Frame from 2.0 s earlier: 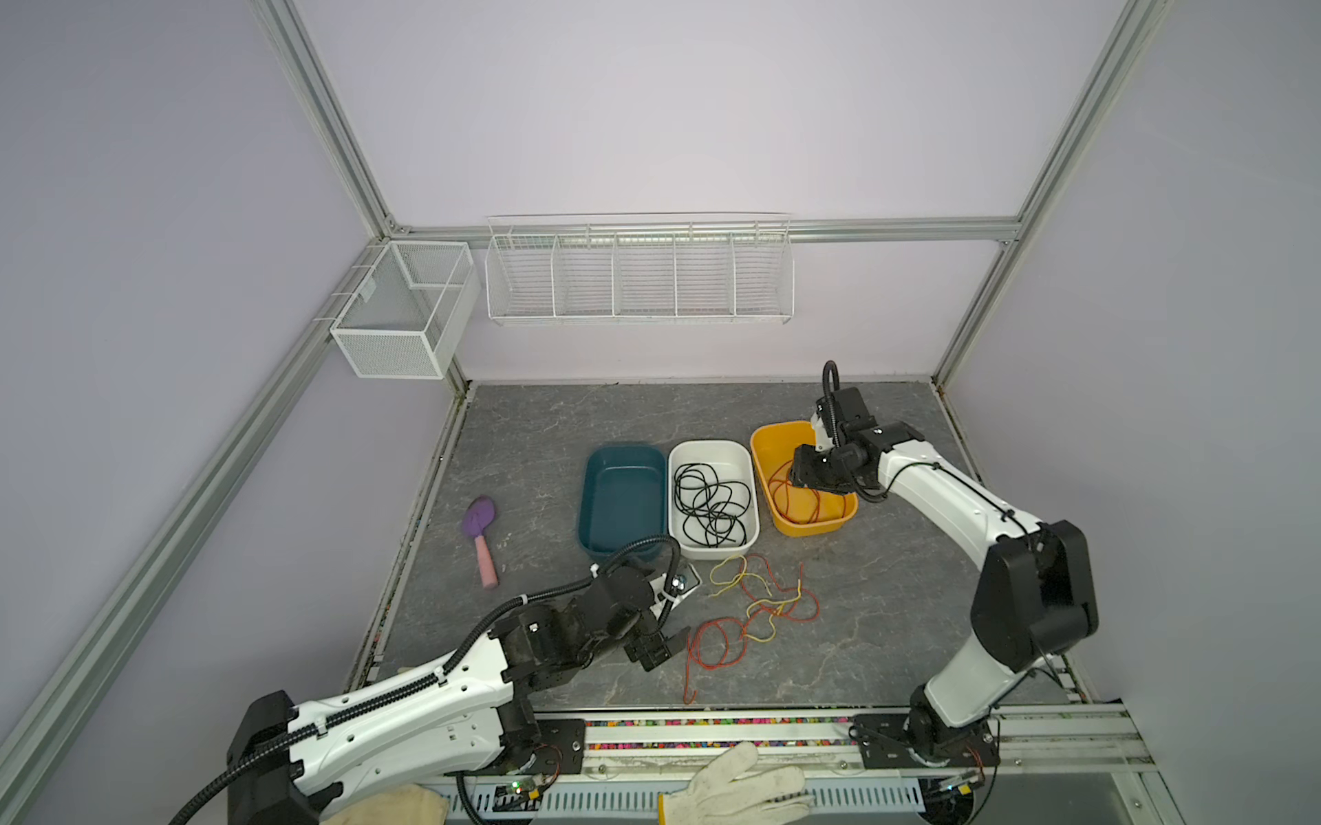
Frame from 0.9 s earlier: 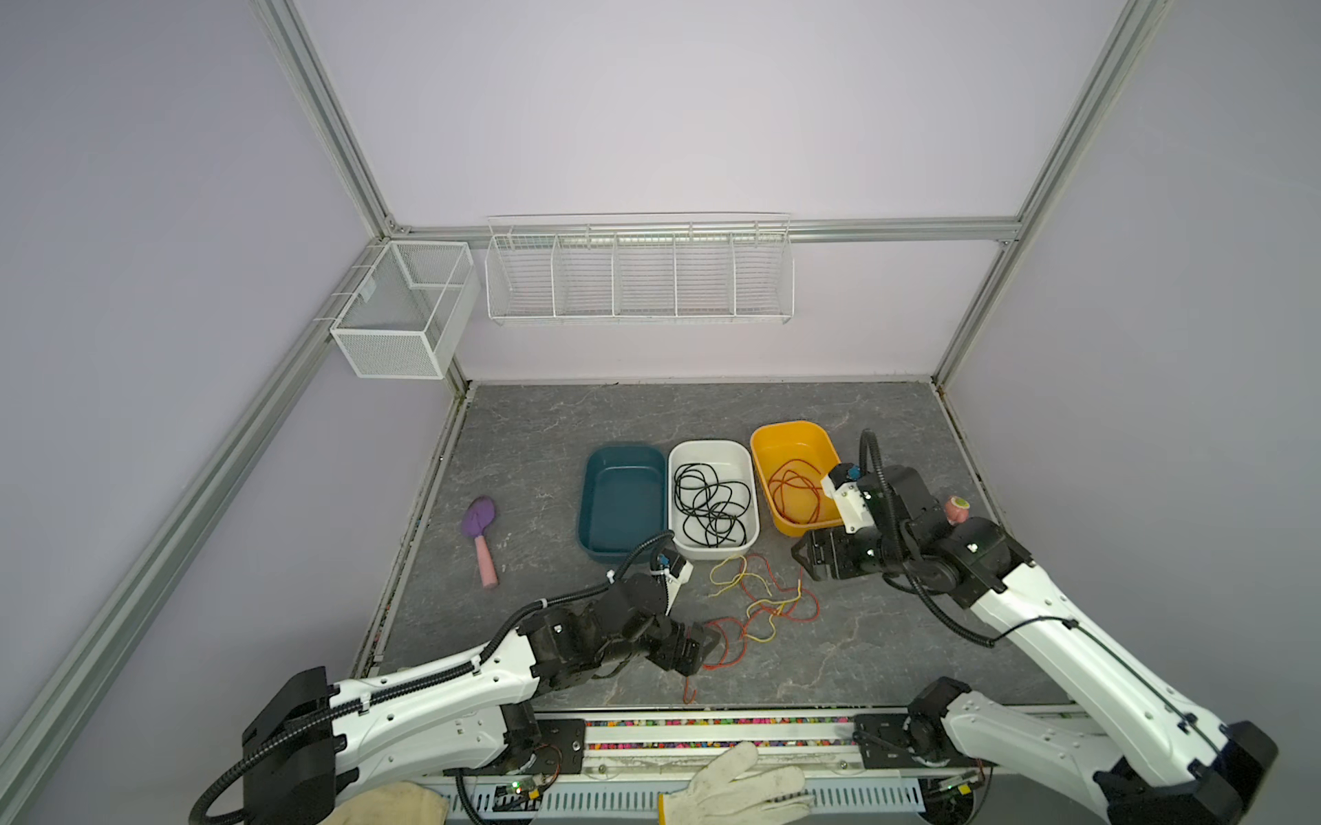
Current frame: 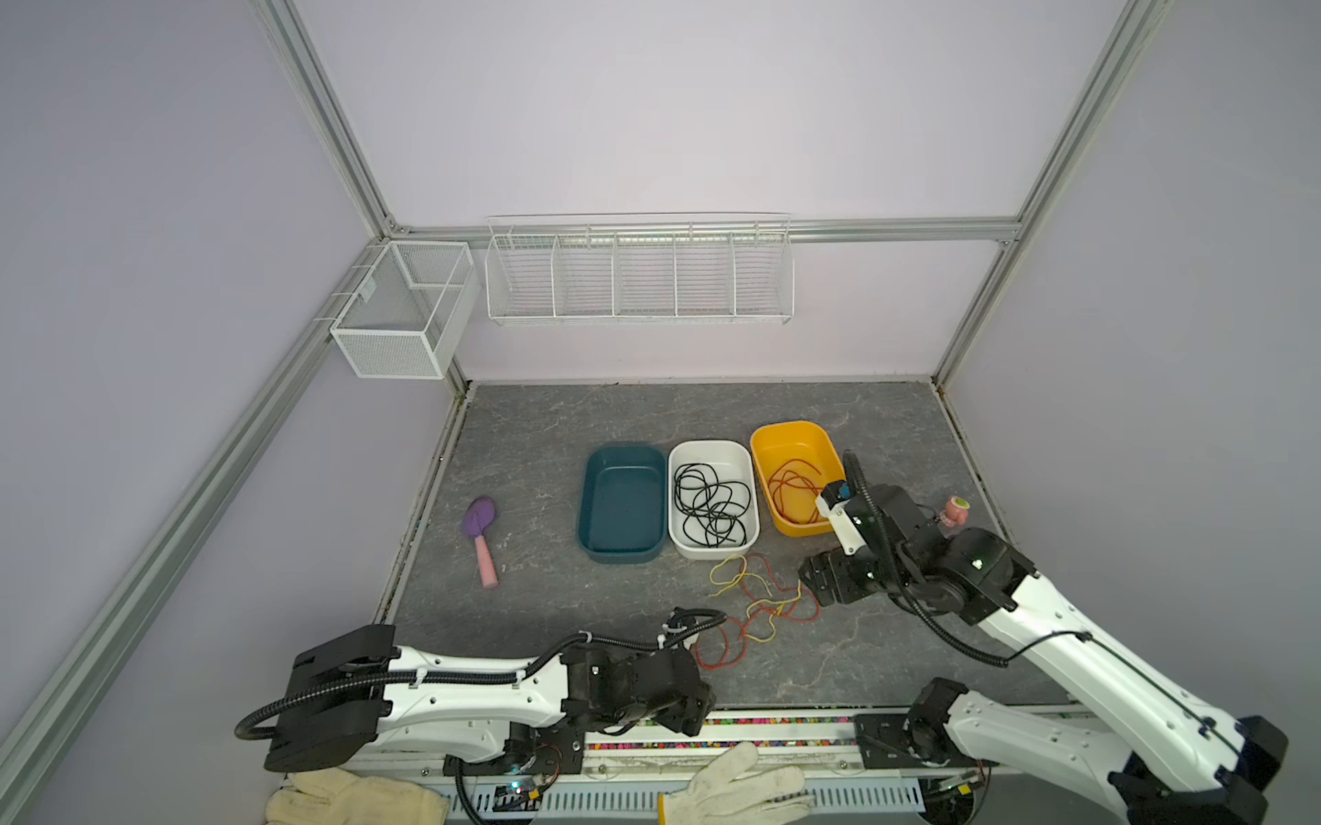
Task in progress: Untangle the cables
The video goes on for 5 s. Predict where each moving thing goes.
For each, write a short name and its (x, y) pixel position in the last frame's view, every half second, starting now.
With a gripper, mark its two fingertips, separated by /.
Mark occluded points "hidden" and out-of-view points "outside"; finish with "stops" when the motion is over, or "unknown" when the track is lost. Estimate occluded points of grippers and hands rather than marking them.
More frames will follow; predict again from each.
red cable: (714, 646) (714, 646) (714, 646) (714, 646) (712, 641) (708, 632) (700, 636) (691, 638) (682, 639) (681, 636) (656, 616)
red cable: (780, 596) (780, 596) (780, 596) (780, 596) (772, 605) (752, 627) (728, 643) (712, 647) (708, 649) (713, 650) (727, 639)
yellow cable: (770, 615) (770, 615) (770, 615) (770, 615) (758, 616) (727, 622) (714, 634) (708, 636) (702, 637) (709, 637) (724, 619)
robot's left gripper: (668, 680)/(711, 701) (681, 676)/(708, 688) (686, 679)/(699, 685) (689, 681)/(691, 682) (689, 655)/(691, 656) (691, 609)/(693, 610) (697, 593)/(698, 594) (686, 589)/(687, 589) (680, 590)/(681, 590) (674, 589)/(676, 590) (619, 584)/(621, 585)
robot's right gripper: (801, 574)/(846, 557) (800, 576)/(845, 558) (798, 577)/(844, 558) (799, 577)/(845, 557) (790, 593)/(833, 572) (762, 615)/(795, 591) (720, 648)/(750, 608) (707, 661)/(725, 637) (698, 654)/(708, 639) (695, 648)/(697, 646) (721, 630)/(722, 627)

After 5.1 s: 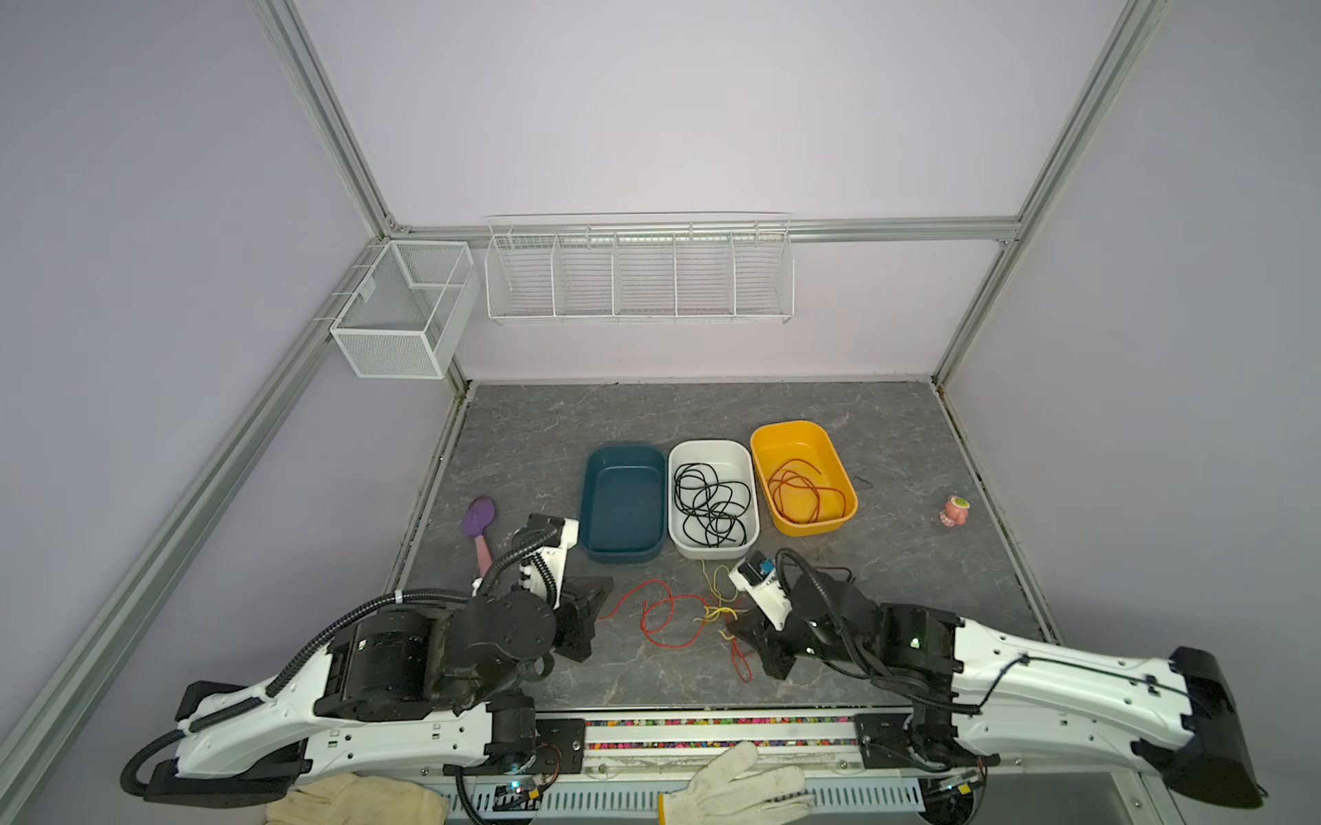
red cable: (652, 613) (621, 604) (589, 595) (579, 583) (659, 558) (696, 577) (710, 584) (716, 599) (737, 600) (741, 592) (741, 583)
red cable: (729, 637) (749, 640) (768, 643) (782, 648) (772, 658) stops
yellow cable: (727, 617) (752, 615) (777, 614) (796, 617) (795, 637) stops
robot's left gripper: (610, 583)/(612, 584) (582, 582)/(584, 582) (552, 567)/(554, 567) (551, 525)/(553, 525) (618, 506)/(621, 507) (700, 505)/(702, 506) (722, 511)/(724, 512) (733, 512)/(735, 513) (734, 518)/(736, 519) stops
robot's right gripper: (729, 629)/(731, 626) (778, 615)/(780, 613) (812, 599)/(815, 598) (798, 618)/(800, 618) (770, 619)/(793, 609) (728, 634)/(746, 606) (705, 610)/(728, 590) (694, 589)/(715, 580) (713, 574)/(729, 570) (722, 575)/(743, 571) (734, 575)/(741, 573)

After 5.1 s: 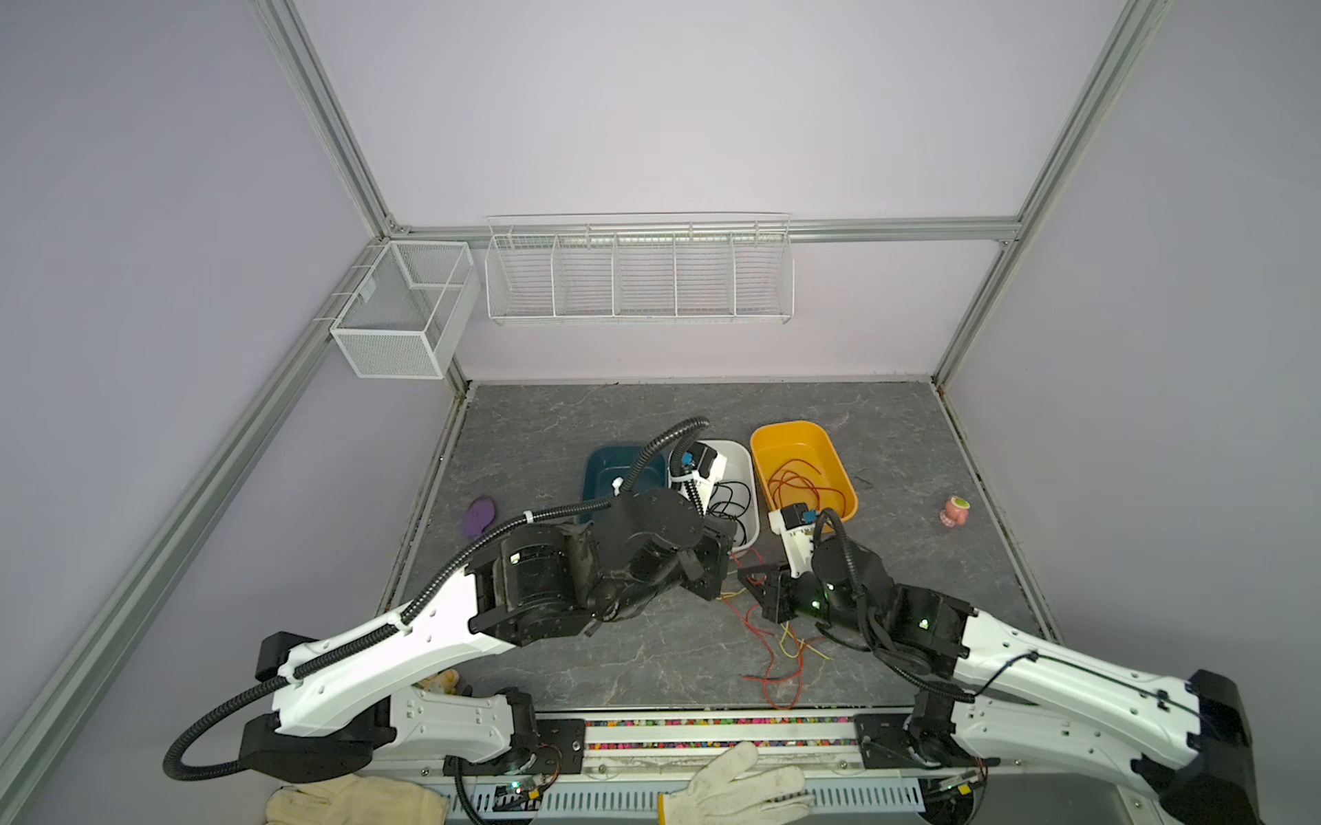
red cable: (741, 582) (745, 571) (752, 558) (785, 558) (828, 549) (832, 520) (823, 506) (814, 494) (810, 493) stops
robot's left gripper: (731, 528)/(733, 529) (706, 542)/(708, 543) (681, 552)/(697, 556) (632, 530)/(671, 536) (589, 510)/(650, 521) (573, 536)/(631, 547) (560, 531)/(619, 547) stops
robot's right gripper: (737, 575)/(741, 574) (749, 578)/(750, 577) (778, 570)/(780, 569) (812, 566)/(814, 565) (843, 553)/(846, 552) (858, 504)/(861, 504) (863, 464)/(866, 464) (860, 450)/(863, 449) (829, 453)/(832, 453) (800, 468)/(803, 468) (794, 484)/(796, 483)

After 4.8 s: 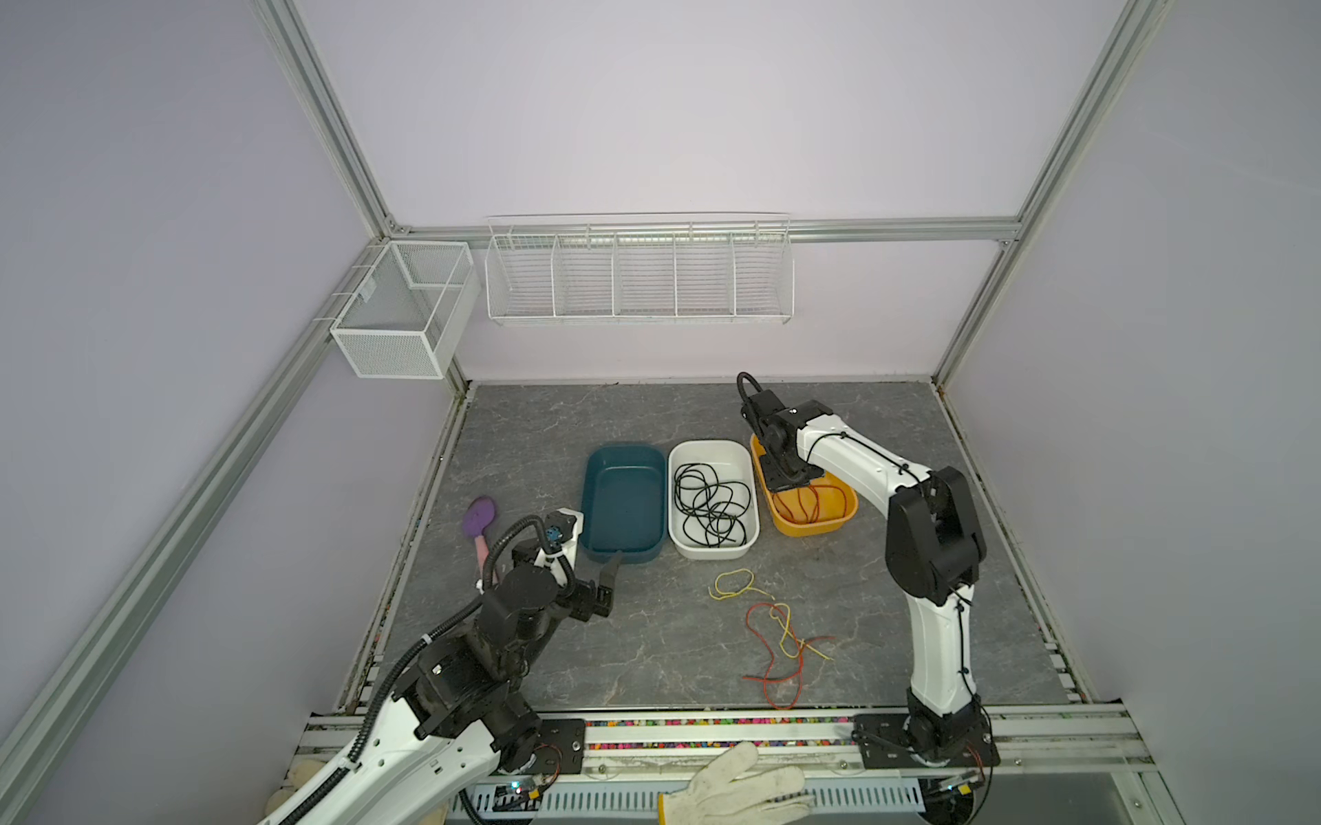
robot's left gripper: (559, 536)/(617, 554) (559, 537)/(618, 555) (559, 537)/(618, 556) (560, 537)/(618, 556) (582, 543)/(637, 567) (648, 559)/(695, 592) (693, 585)/(732, 612) (738, 608)/(761, 626) (745, 622)/(758, 633) (750, 627)/(754, 631) (740, 620)/(741, 621)
robot's right gripper: (794, 480)/(797, 480) (787, 487)/(799, 484) (789, 481)/(814, 479) (791, 537)/(815, 537) (791, 614)/(812, 610) (779, 620)/(795, 618) (780, 617)/(785, 617) (783, 618)/(785, 618) (784, 615)/(786, 615) (785, 614)/(787, 614) (800, 604)/(803, 604)

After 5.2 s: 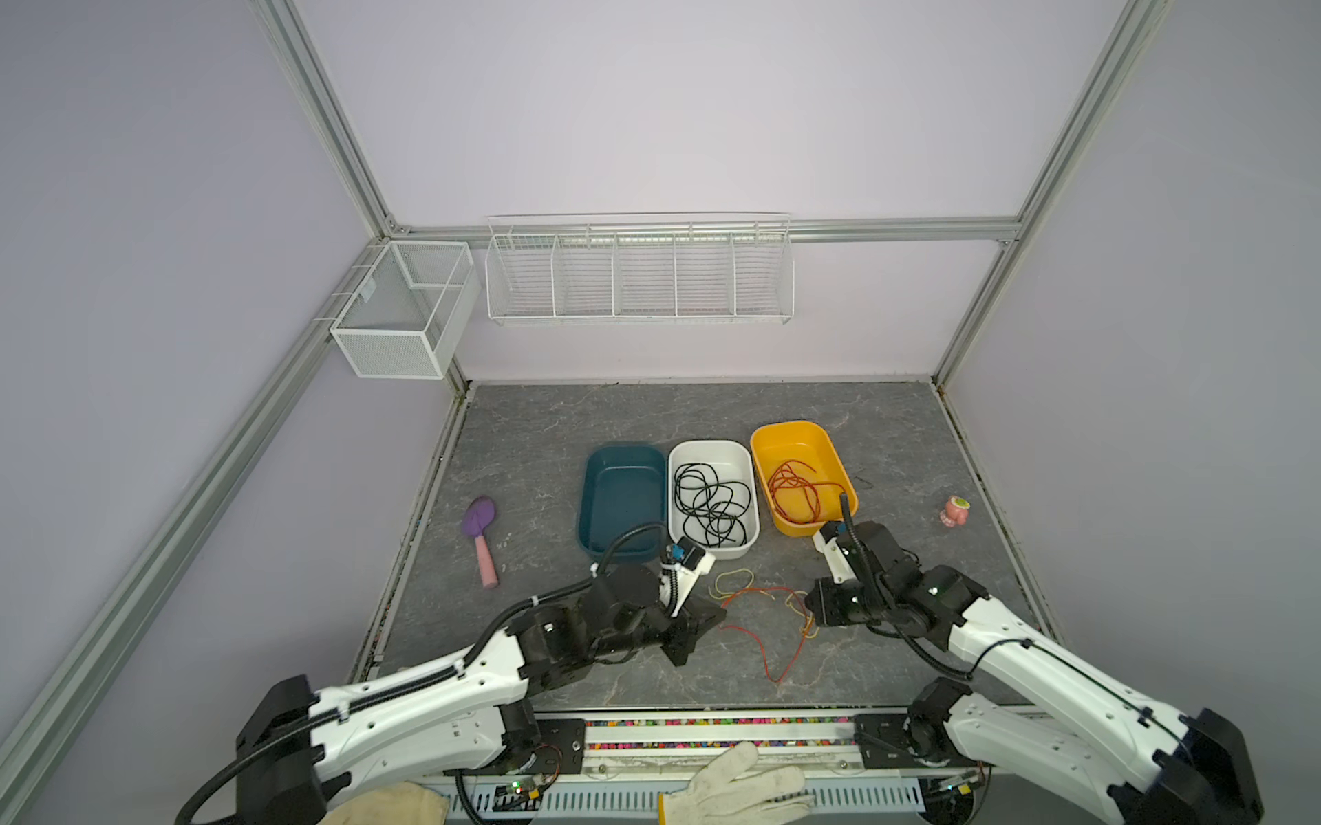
red cable: (770, 629) (700, 592) (742, 532) (784, 481) (808, 450) (820, 429) (816, 445) (809, 476) stops
robot's left gripper: (720, 613)/(721, 614) (664, 577)/(665, 578) (710, 509)/(712, 509) (769, 449)/(770, 450) (808, 420)/(809, 420) (811, 363)/(812, 363) (808, 411)/(810, 411) (797, 436)/(798, 437) (785, 462)/(786, 463) (781, 453)/(786, 455) (770, 442)/(792, 450)
robot's right gripper: (806, 603)/(808, 603) (806, 606)/(808, 606) (801, 612)/(813, 612) (799, 605)/(841, 607) (824, 600)/(867, 602) (838, 603)/(880, 604) (840, 607)/(882, 609) (851, 609)/(893, 611) (841, 612)/(886, 616) stops

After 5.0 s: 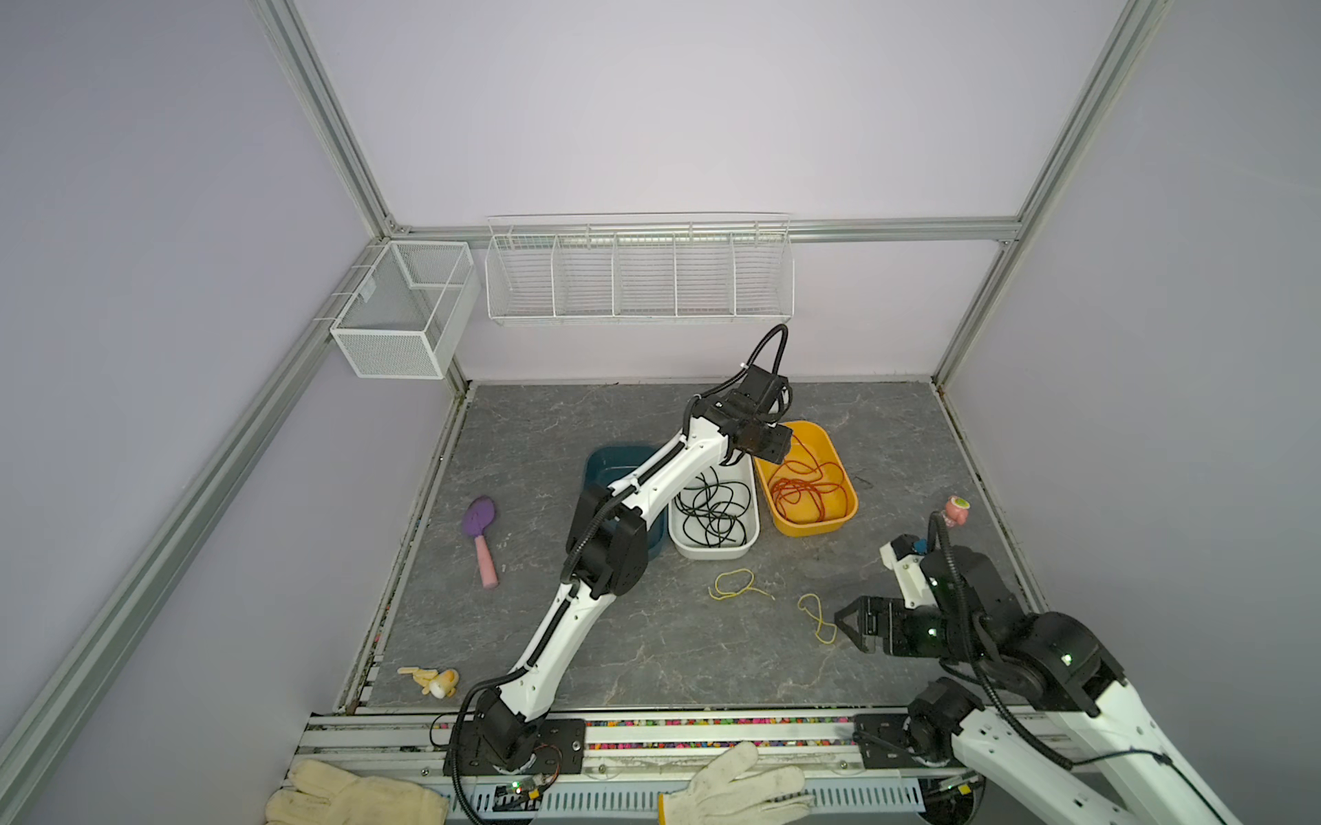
yellow cable: (824, 619) (824, 619) (824, 619) (824, 619) (825, 620) (830, 623) (795, 600) (760, 577) (704, 540) (640, 504) (621, 501)
robot's left gripper: (768, 442)/(792, 450) (739, 414)/(776, 433) (686, 450)/(734, 479) (605, 512)/(656, 544) (587, 528)/(641, 559) (596, 538)/(646, 572) (590, 533)/(642, 566) (548, 521)/(609, 543) stops
robot's right gripper: (836, 619)/(882, 622) (834, 622)/(881, 626) (831, 627)/(878, 630) (816, 623)/(860, 626) (808, 610)/(834, 610) (806, 612)/(820, 611) (807, 613)/(810, 613) (769, 569)/(772, 568) (693, 524)/(696, 523) (630, 492)/(632, 491) (613, 501)/(616, 500)

